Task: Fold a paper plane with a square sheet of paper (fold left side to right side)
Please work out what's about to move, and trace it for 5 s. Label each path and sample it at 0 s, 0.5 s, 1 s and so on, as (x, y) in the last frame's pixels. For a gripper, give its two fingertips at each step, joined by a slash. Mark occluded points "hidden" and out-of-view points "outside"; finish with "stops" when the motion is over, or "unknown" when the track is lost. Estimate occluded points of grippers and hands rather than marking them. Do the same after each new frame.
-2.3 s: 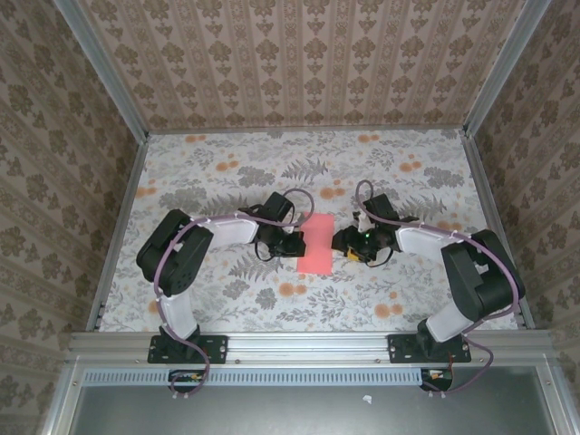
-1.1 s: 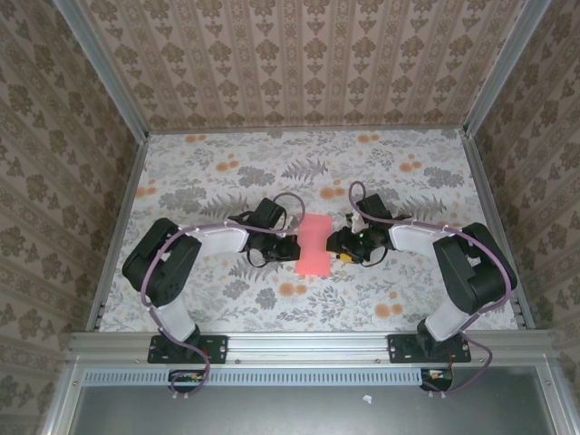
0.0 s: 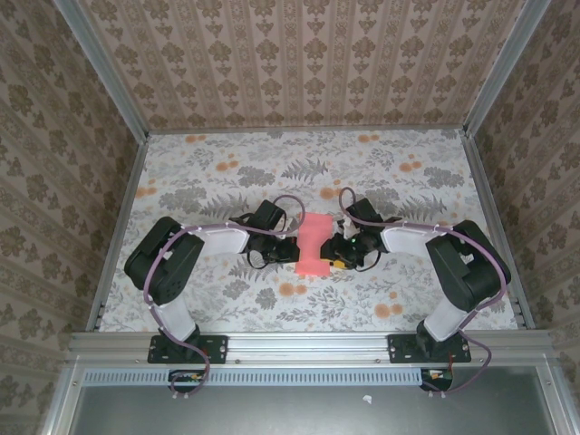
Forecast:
robot's left gripper: (297, 260)/(297, 260) (297, 260)/(298, 260) (299, 260)/(299, 260) (299, 260)/(299, 260) (299, 260)/(299, 260) (298, 260)/(300, 260) (286, 247)/(296, 246) (279, 244)/(296, 250) (298, 259)/(317, 276) (313, 255)/(332, 280) (318, 258)/(325, 268)
robot's right gripper: (320, 259)/(330, 264) (321, 263)/(331, 268) (321, 268)/(331, 273) (322, 267)/(333, 272) (321, 269)/(331, 273) (318, 266)/(328, 272) (317, 260)/(327, 266) (314, 249)/(323, 255) (312, 231)/(320, 237) stops

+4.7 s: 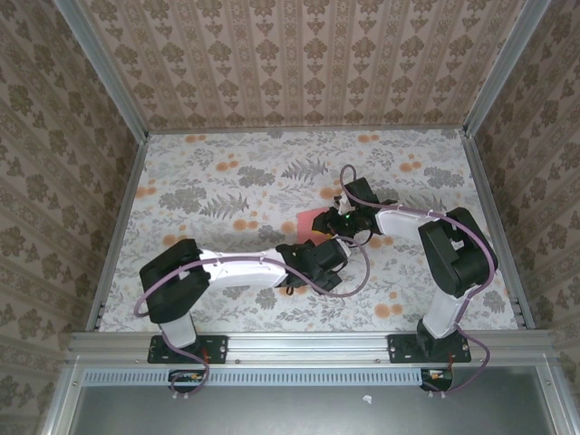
robot's left gripper: (312, 253)/(330, 276) (320, 262)/(320, 263) (309, 254)/(309, 254) (304, 249)/(304, 249) stops
robot's right gripper: (311, 231)/(320, 238) (312, 234)/(321, 240) (317, 211)/(330, 219) (321, 248)/(324, 249) (319, 268)/(320, 269) (322, 269)/(324, 269) (324, 269)/(325, 269) (323, 267)/(324, 267) (318, 270)/(319, 270) (322, 272)/(323, 272) (322, 272)/(324, 272)

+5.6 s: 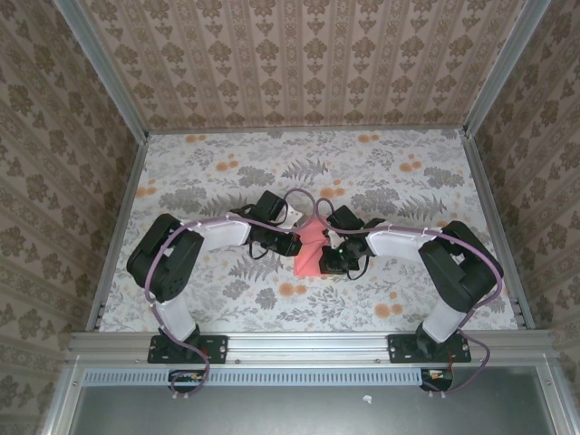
robot's left gripper: (299, 250)/(299, 250) (299, 249)/(300, 249) (299, 250)/(299, 250) (300, 249)/(300, 249) (301, 249)/(301, 249) (301, 250)/(301, 250) (302, 250)/(302, 250) (301, 249)/(303, 250) (299, 244)/(303, 246) (309, 269)/(312, 269) (307, 270)/(310, 270)
robot's right gripper: (322, 272)/(324, 272) (323, 272)/(324, 272) (323, 272)/(324, 272) (323, 272)/(324, 272) (320, 252)/(322, 252) (310, 245)/(311, 245) (312, 248)/(313, 248) stops

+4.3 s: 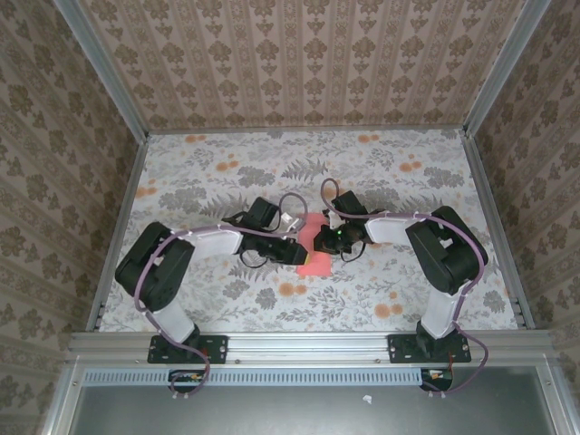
robot's right gripper: (315, 250)/(316, 250) (315, 250)/(316, 250) (315, 250)/(316, 250) (315, 250)/(316, 250) (315, 250)/(316, 250) (315, 250)/(316, 250) (309, 256)/(310, 256) (307, 263)/(308, 263) (309, 262)/(309, 262) (320, 255)/(320, 255) (334, 243)/(335, 243)

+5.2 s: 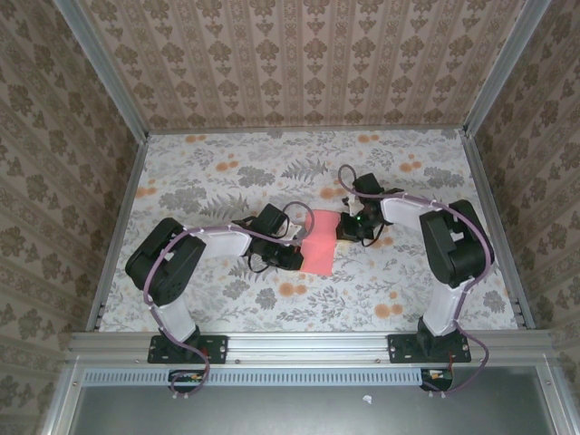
robot's left gripper: (300, 266)/(300, 267) (300, 266)/(300, 266) (304, 262)/(304, 262) (309, 260)/(310, 260) (307, 263)/(308, 263) (301, 269)/(301, 269) (289, 271)/(290, 271) (288, 247)/(298, 249) (305, 243)/(310, 244) (305, 238)/(306, 238) (303, 238)/(305, 238)
robot's right gripper: (337, 239)/(338, 239) (316, 248)/(317, 248) (318, 250)/(319, 251) (319, 251)/(319, 251) (320, 251)/(321, 251) (321, 252)/(321, 252) (320, 252)/(321, 252) (326, 225)/(337, 226) (338, 234)/(354, 237) (330, 235)/(345, 240) (317, 243)/(323, 246)

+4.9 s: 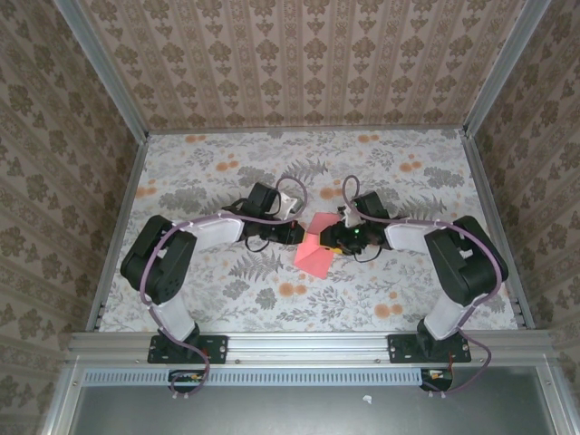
pink paper sheet: (320, 244) (312, 212) (305, 181) (297, 179) (295, 182) (285, 205) (274, 233) (279, 242) (285, 246) stops
robot's left gripper: (304, 238)/(304, 238) (270, 219)/(289, 219) (269, 188)/(279, 190) (287, 182)/(290, 184) (288, 182)/(288, 183) (290, 200)/(290, 201) (273, 229)/(273, 229) (286, 239)/(286, 239) (294, 237)/(311, 242) (263, 221)/(286, 216) (268, 244)/(278, 239)
robot's right gripper: (318, 244)/(326, 248) (321, 223)/(321, 223) (311, 183)/(311, 183) (302, 189)/(302, 189) (306, 191)/(307, 190) (358, 183)/(372, 183) (409, 196)/(432, 201) (412, 198)/(435, 204) (396, 203)/(421, 208) (347, 211)/(362, 213) (318, 233)/(334, 230)

